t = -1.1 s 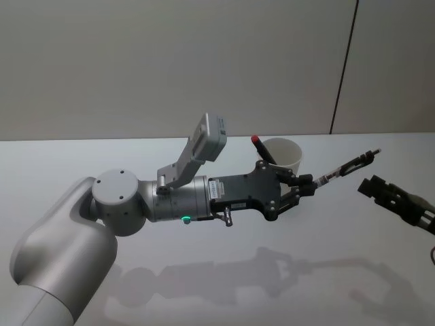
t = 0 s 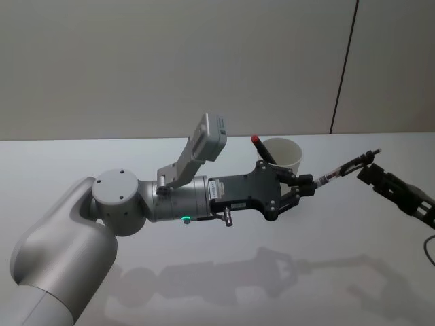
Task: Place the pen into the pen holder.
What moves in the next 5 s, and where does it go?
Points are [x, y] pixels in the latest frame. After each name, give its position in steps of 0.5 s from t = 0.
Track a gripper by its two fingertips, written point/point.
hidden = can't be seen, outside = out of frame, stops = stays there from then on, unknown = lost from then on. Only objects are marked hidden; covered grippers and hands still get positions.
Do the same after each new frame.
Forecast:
black pen: [336, 174] [336, 174] [336, 174] [336, 174] [336, 173] [336, 171] [336, 169] [337, 168] [345, 160] [352, 143] [342, 127]
robot's left gripper: [310, 184]/[312, 191] [310, 184]/[312, 191] [310, 184]/[312, 191] [310, 184]/[312, 191] [310, 184]/[312, 191] [310, 184]/[312, 190] [310, 180]/[315, 196] [308, 170]/[319, 206] stops
robot's right gripper: [361, 174]/[370, 169] [353, 170]/[364, 165] [342, 169]/[354, 164] [335, 166]/[345, 162] [339, 158]/[343, 157] [345, 155]/[347, 154] [347, 152]/[349, 151] [347, 150]/[349, 150] [356, 142]/[359, 141] [363, 125]/[366, 124] [346, 110]/[350, 108]

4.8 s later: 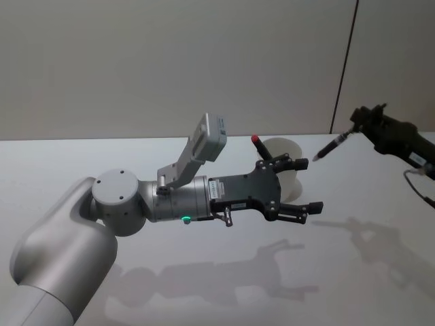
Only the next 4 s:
black pen: [349, 133] [332, 118] [321, 107] [316, 103] [313, 108] [308, 119] [301, 132] [285, 153] [275, 165]
robot's right gripper: [354, 115]/[357, 114] [333, 101]/[337, 99] [321, 92]/[324, 89] [316, 88]/[319, 85] [311, 94]/[315, 91] [307, 105]/[311, 103] [300, 112]/[306, 108] [290, 114]/[307, 102] [292, 111]/[316, 96]

